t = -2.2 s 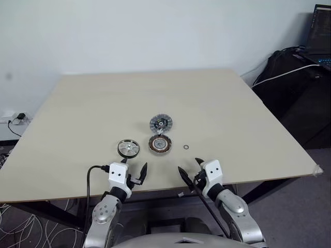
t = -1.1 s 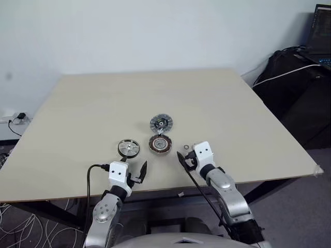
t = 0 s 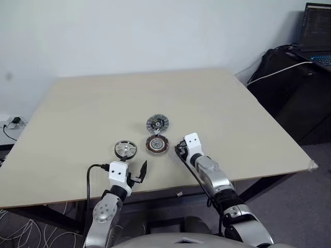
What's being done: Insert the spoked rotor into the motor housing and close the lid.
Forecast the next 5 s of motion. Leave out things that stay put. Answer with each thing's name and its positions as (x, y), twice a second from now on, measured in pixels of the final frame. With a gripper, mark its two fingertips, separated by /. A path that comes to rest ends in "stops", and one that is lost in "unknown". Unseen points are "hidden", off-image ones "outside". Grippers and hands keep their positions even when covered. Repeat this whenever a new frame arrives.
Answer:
right gripper: (177, 147)/(183, 144) (170, 146)/(173, 144) (158, 141)/(164, 137) (163, 140)/(175, 133) (168, 146)/(180, 138) (170, 147)/(182, 140) (176, 147)/(182, 144) (169, 145)/(172, 143) (153, 142)/(156, 140) stops

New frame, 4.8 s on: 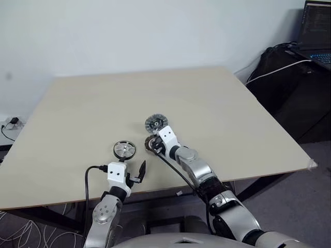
left gripper: (125, 157)/(145, 160) (125, 157)/(145, 160) (126, 156)/(146, 159) (126, 155)/(146, 159) (126, 155)/(146, 158) (126, 155)/(146, 158) (126, 155)/(146, 158) (126, 155)/(146, 158) (126, 155)/(146, 158) (109, 160)/(128, 157) (115, 155)/(130, 149)
right gripper: (154, 143)/(156, 142) (154, 144)/(156, 142) (154, 140)/(156, 138) (148, 136)/(150, 135) (149, 139)/(151, 138) (153, 139)/(155, 138) (155, 142)/(157, 140) (153, 140)/(155, 138) (152, 138)/(154, 137) (159, 148)/(160, 146) (164, 152)/(166, 150)

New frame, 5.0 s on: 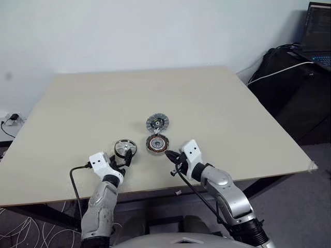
spoked rotor: (125, 149) (127, 147) (124, 152) (143, 147) (149, 142) (153, 140) (167, 142) (185, 146) (194, 151) stops
left gripper: (115, 155)/(130, 149) (119, 150)/(122, 148) (121, 152)/(123, 152) (139, 146)/(141, 147) (145, 141)/(147, 142) (149, 140)/(151, 141) (146, 137)/(155, 135) (132, 139)/(149, 137) (119, 158)/(139, 162) (122, 157)/(142, 161) (123, 159)/(142, 162)
right gripper: (164, 152)/(166, 150) (169, 148)/(170, 147) (170, 148)/(171, 146) (170, 148)/(172, 147) (170, 148)/(172, 146) (170, 147)/(172, 146) (171, 147)/(173, 146) (175, 148)/(176, 147) (182, 153)/(186, 150) (193, 158)/(202, 152) (202, 158)/(211, 153)

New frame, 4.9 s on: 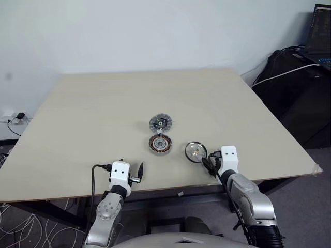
spoked rotor: (196, 152) (195, 152) (194, 151) (193, 165) (193, 166) (193, 166) (193, 163) (192, 152) (191, 140) (175, 135) (166, 132)
right gripper: (202, 158)/(211, 153) (203, 156)/(209, 151) (203, 154)/(206, 148) (203, 154)/(205, 149) (201, 156)/(206, 154) (199, 156)/(203, 157) (197, 161)/(199, 160) (198, 151)/(200, 149) (198, 141)/(201, 139) (177, 140)/(185, 133) (162, 145)/(176, 126)

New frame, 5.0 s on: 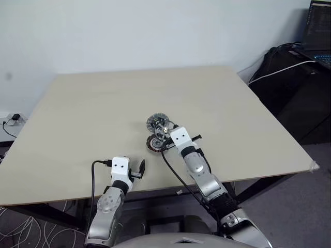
spoked rotor: (166, 132) (157, 137) (153, 137) (147, 143) (145, 147) (145, 149) (146, 149) (144, 150) (143, 153) (143, 149) (142, 137)
left gripper: (125, 156)/(144, 159) (134, 148)/(152, 148) (139, 150)/(151, 146) (138, 153)/(150, 150) (139, 156)/(150, 154) (140, 159)/(147, 157) (141, 159)/(143, 158) (138, 159)/(140, 160) (136, 161)/(138, 161) (134, 154)/(136, 155) (132, 141)/(134, 141)
right gripper: (162, 145)/(176, 126) (153, 150)/(166, 127) (152, 149)/(160, 129) (151, 151)/(156, 134) (151, 153)/(153, 138) (151, 154)/(153, 139) (151, 154)/(153, 139) (149, 154)/(152, 139) (146, 150)/(155, 136) (145, 155)/(158, 139) (144, 157)/(157, 142)

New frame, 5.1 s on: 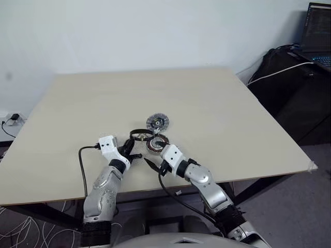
spoked rotor: (142, 135) (155, 137) (154, 134) (160, 136) (161, 142) (161, 142) (159, 142) stops
left gripper: (131, 138)/(133, 138) (142, 135)/(144, 136) (141, 132)/(143, 133) (147, 133)/(150, 133) (140, 132)/(155, 142) (130, 134)/(151, 139) (127, 136)/(146, 141) (116, 151)/(135, 153) (118, 155)/(138, 157) (121, 154)/(140, 156) (125, 156)/(143, 158)
right gripper: (144, 158)/(156, 142) (155, 157)/(168, 142) (165, 161)/(179, 148) (164, 160)/(178, 147) (165, 159)/(180, 147) (166, 159)/(180, 147) (171, 154)/(174, 152) (154, 153)/(157, 151) (148, 157)/(150, 154) (154, 153)/(156, 151) (152, 150)/(154, 148)

